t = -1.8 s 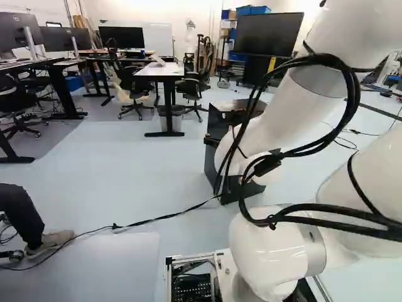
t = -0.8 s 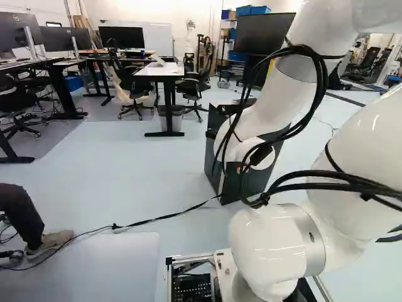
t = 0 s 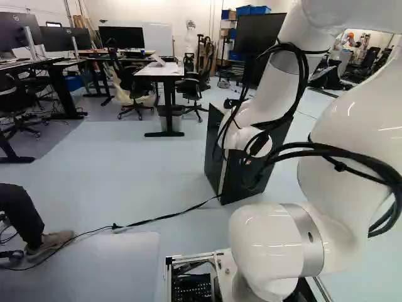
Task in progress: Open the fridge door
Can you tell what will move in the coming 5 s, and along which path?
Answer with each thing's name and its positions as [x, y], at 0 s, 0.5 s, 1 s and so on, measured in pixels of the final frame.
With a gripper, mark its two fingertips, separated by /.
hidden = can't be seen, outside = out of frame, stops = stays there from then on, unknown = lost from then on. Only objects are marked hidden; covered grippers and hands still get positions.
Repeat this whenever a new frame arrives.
robot gripper: [230, 108]/[249, 107] [231, 109]/[250, 108] [233, 110]/[251, 110] [236, 113]/[252, 114] [240, 117]/[254, 120] [244, 121]/[254, 125] [246, 123]/[254, 129] [247, 123]/[254, 130] [247, 124]/[253, 131] [248, 125]/[253, 131] [254, 128]/[258, 134]

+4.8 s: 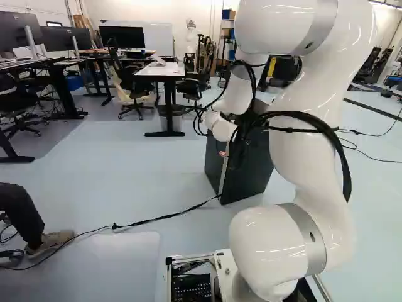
black mini fridge door: [252, 161] [261, 166] [268, 170] [272, 171] [276, 172] [276, 172] [282, 174] [288, 175] [292, 176] [297, 176] [303, 176]
long black cable: [119, 227] [119, 227] [120, 227] [121, 228] [122, 228] [122, 228] [126, 230] [131, 232] [136, 232] [142, 232] [149, 232]
robot gripper: [249, 126]/[253, 131] [261, 133]/[266, 138] [271, 140]/[276, 145] [275, 143]/[281, 148] [279, 146]/[285, 150] [282, 145]/[287, 149] [292, 145]/[297, 148] [301, 145]/[307, 149] [309, 146]/[314, 150] [316, 148]/[322, 152] [324, 150]/[330, 153]

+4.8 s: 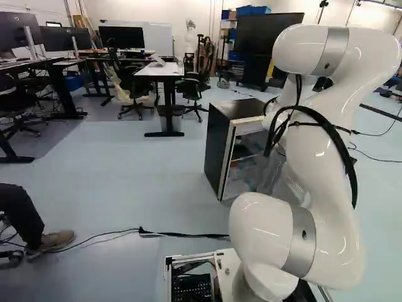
long black cable: [146, 232] [154, 233] stops
robot gripper: [321, 149]/[327, 153] [329, 150]/[334, 154] [327, 148]/[333, 152] [319, 143]/[325, 147] [309, 137]/[315, 141] [301, 134]/[308, 138] [294, 131]/[302, 135] [290, 130]/[300, 134] [278, 126]/[290, 130] [266, 123]/[280, 125] [253, 119]/[269, 120]

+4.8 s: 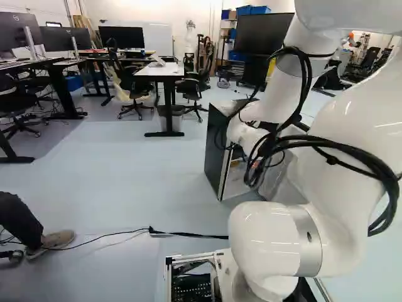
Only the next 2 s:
robot gripper: [259, 121]/[274, 123] [245, 117]/[262, 117] [231, 113]/[249, 111] [227, 115]/[246, 111] [224, 116]/[242, 111]

